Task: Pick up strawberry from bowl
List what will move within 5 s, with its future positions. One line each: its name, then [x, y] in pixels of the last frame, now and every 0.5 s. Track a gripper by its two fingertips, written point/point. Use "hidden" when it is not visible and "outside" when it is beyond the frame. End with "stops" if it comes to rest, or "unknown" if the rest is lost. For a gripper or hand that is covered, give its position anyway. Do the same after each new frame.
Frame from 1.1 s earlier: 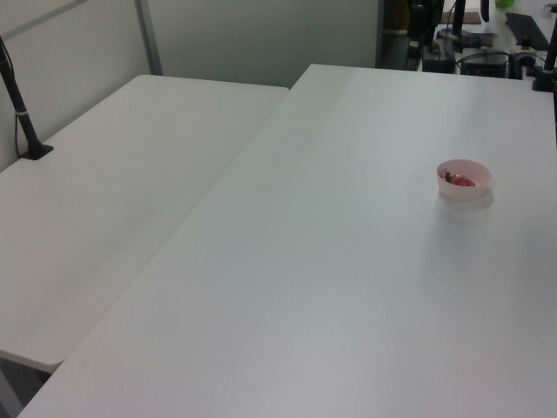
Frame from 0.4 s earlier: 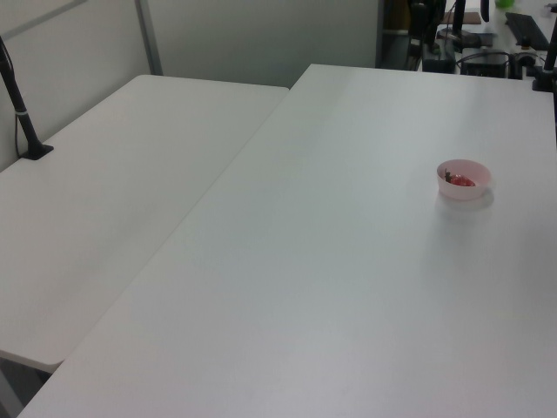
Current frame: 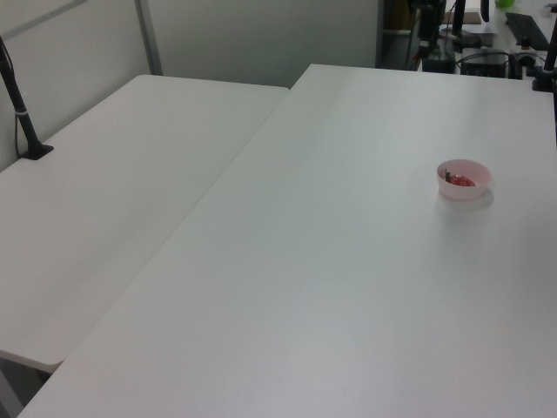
red strawberry: [460, 182] [460, 182] [460, 182] [460, 182] [460, 182] [460, 182] [464, 171] [473, 143] [488, 126] [479, 136] [475, 139]
gripper: [432, 46]/[425, 59] [465, 74]/[466, 89] [479, 119]/[471, 136] [470, 152]/[461, 164] [464, 171]/[456, 183] [465, 175]/[456, 186] [463, 179]/[457, 187] [473, 145]/[469, 152] [491, 120]/[488, 127] [476, 137]/[472, 146] [479, 77]/[467, 92]

